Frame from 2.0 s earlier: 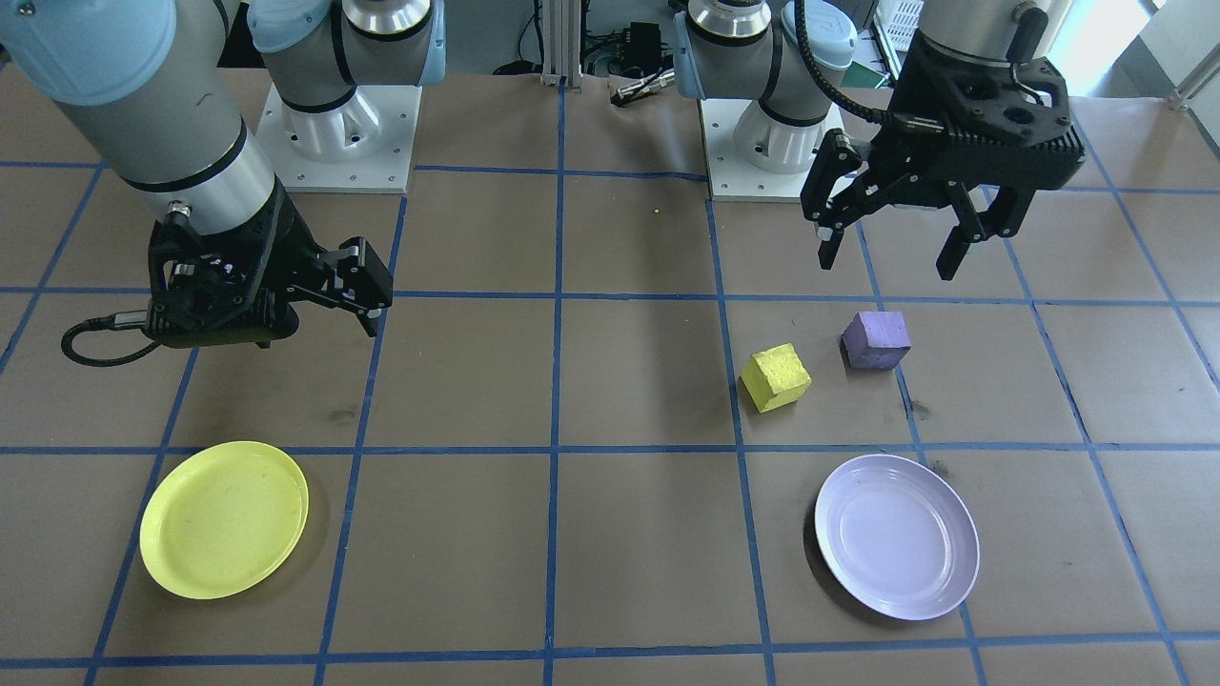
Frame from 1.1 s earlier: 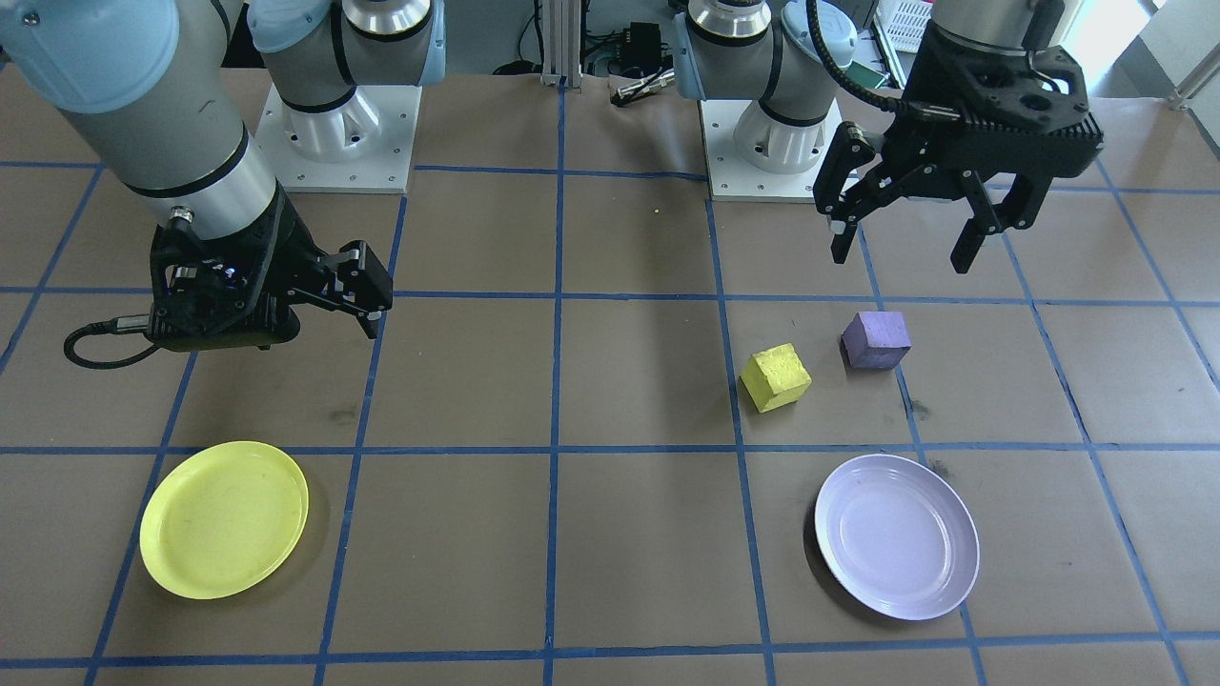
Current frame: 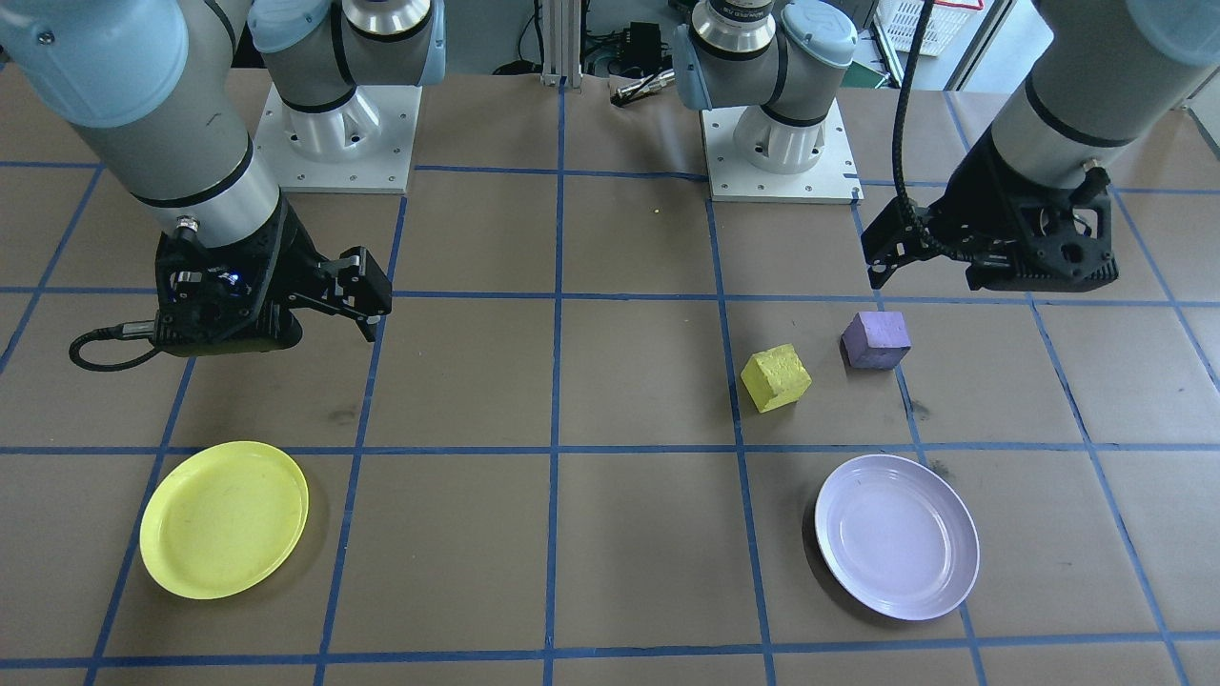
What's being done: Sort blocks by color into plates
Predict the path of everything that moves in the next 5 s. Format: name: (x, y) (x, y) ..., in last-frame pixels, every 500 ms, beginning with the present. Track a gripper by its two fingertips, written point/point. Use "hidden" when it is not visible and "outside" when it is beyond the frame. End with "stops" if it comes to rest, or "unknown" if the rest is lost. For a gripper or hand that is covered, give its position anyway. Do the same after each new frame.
purple block: (875, 339) (875, 339) (875, 339) (875, 339) (875, 339) (875, 339) (897, 352) (925, 368) (948, 393) (937, 495) (924, 524)
robot's left gripper: (968, 281)/(877, 281) (966, 290)/(884, 293) (933, 300)/(864, 302) (927, 310)/(865, 307) (906, 330)/(848, 330) (903, 334)/(861, 333) (890, 341)/(874, 341) (887, 336)/(879, 335) (962, 390)/(951, 389) (956, 500)/(925, 498) (970, 524)/(899, 520)

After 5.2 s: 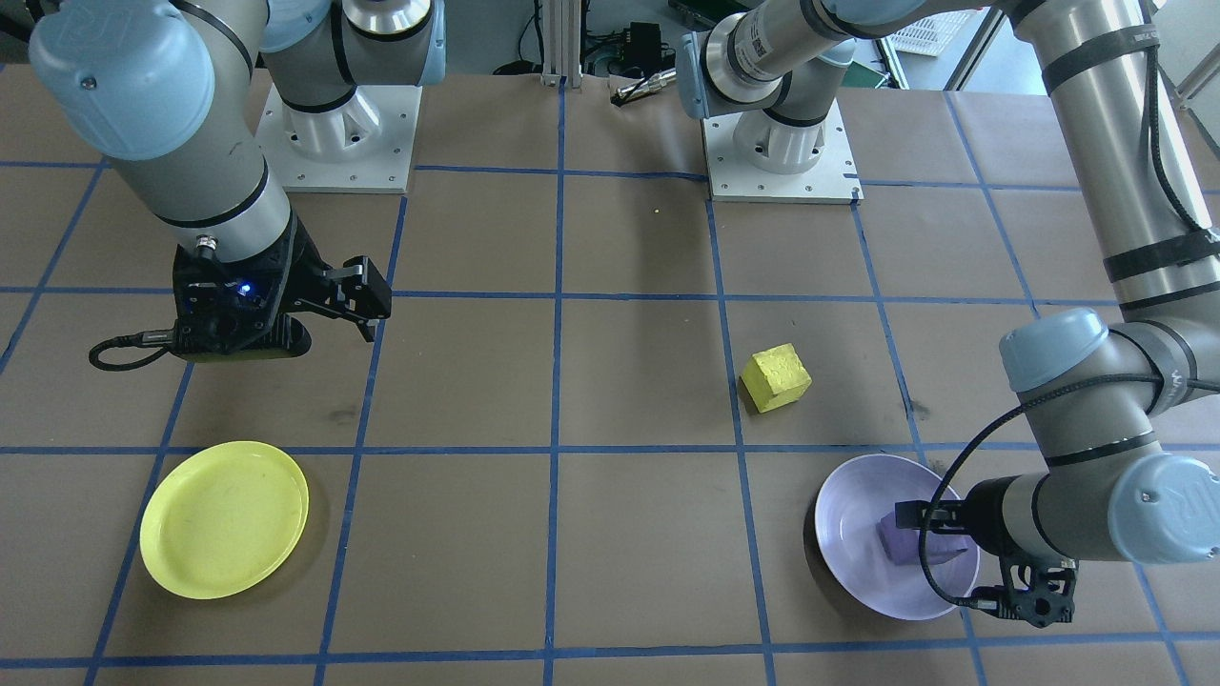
yellow block: (776, 377) (776, 377) (776, 377) (776, 377) (776, 377) (776, 377) (775, 377) (765, 376) (755, 376) (648, 380) (558, 383)
robot's left gripper: (970, 524)/(899, 520) (969, 514)/(893, 514) (920, 442)/(852, 470) (853, 390)/(798, 422) (832, 382)/(777, 408) (826, 372)/(770, 395) (807, 370)/(755, 391) (773, 374)/(762, 378) (754, 375)/(754, 375) (648, 372)/(648, 372) (527, 380)/(527, 380)
robot's right gripper: (369, 333)/(273, 340) (367, 334)/(272, 341) (352, 336)/(254, 341) (350, 338)/(251, 343) (351, 320)/(253, 325) (355, 297)/(258, 301) (356, 298)/(260, 303) (356, 300)/(259, 304) (356, 301)/(260, 305) (353, 307)/(256, 311) (321, 340)/(221, 344)

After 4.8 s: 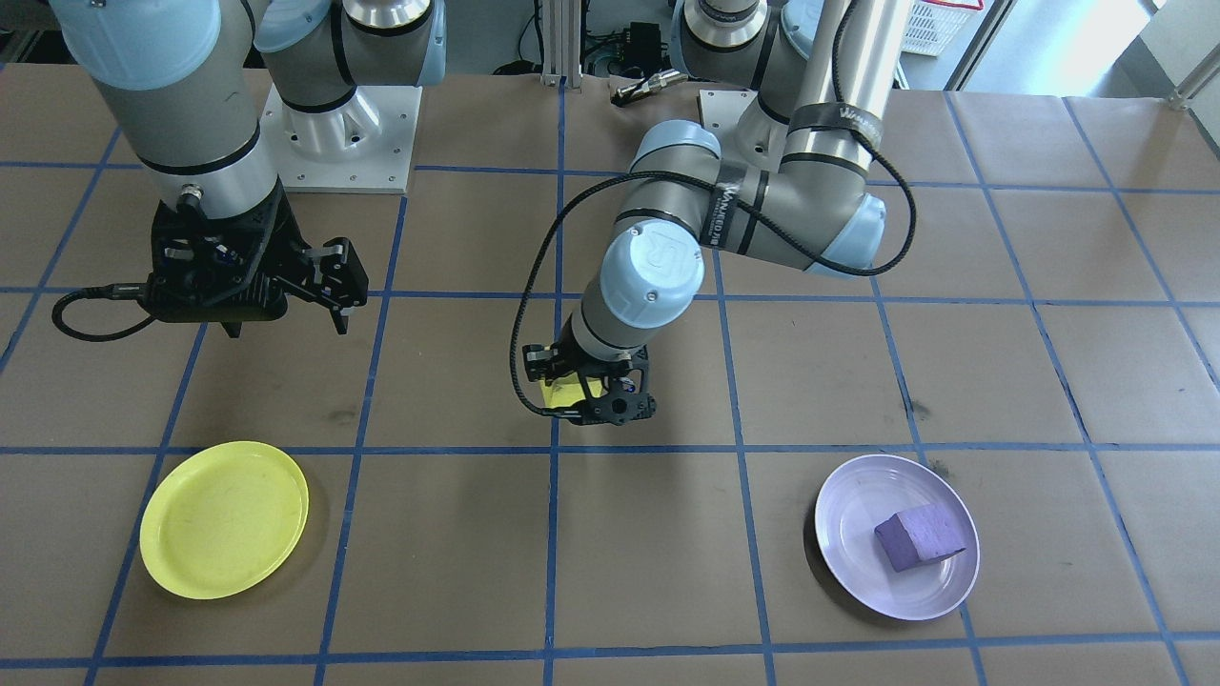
yellow block: (570, 383) (536, 383) (502, 383) (486, 383) stops
robot's left gripper: (565, 378)/(565, 378) (509, 376)/(477, 373) (518, 371)/(452, 364) (539, 377)/(470, 369) (677, 353)/(596, 342) (794, 276)/(695, 269) (811, 262)/(706, 254) (821, 225)/(713, 216) (845, 209)/(734, 204) stops
robot's right gripper: (341, 327)/(242, 330) (284, 348)/(182, 353) (275, 349)/(173, 354) (276, 350)/(174, 355) (287, 349)/(186, 358) (352, 344)/(264, 348) (450, 338)/(373, 332) (497, 355)/(426, 344) (511, 374)/(442, 365) (519, 378)/(454, 372) (486, 381)/(486, 381)

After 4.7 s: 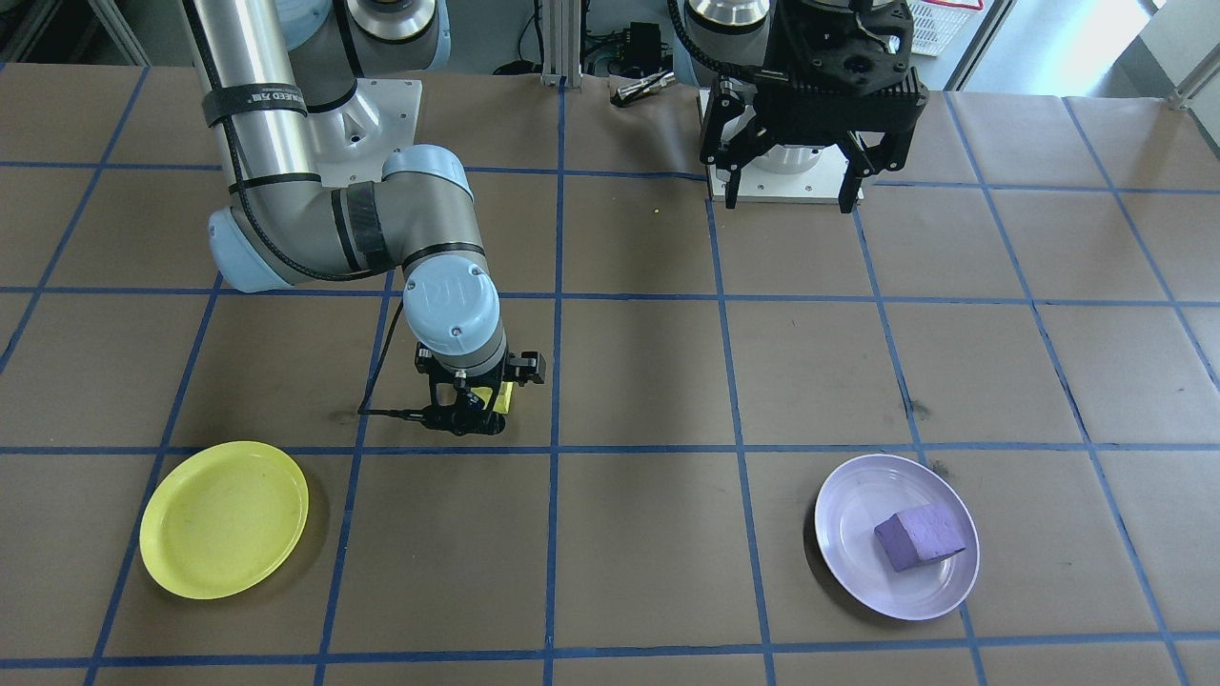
yellow block: (486, 383) (481, 386) (416, 408) (294, 450) (244, 481) (215, 508) (207, 524) (202, 535) stops
robot's right gripper: (504, 379)/(474, 376) (484, 382)/(484, 382) (450, 387)/(450, 387) (309, 441)/(309, 441) (218, 488)/(218, 488) (265, 495)/(179, 495) (238, 501)/(146, 500) (216, 470)/(113, 468) (280, 361)/(183, 353) (325, 261)/(227, 257) (337, 255)/(240, 254)

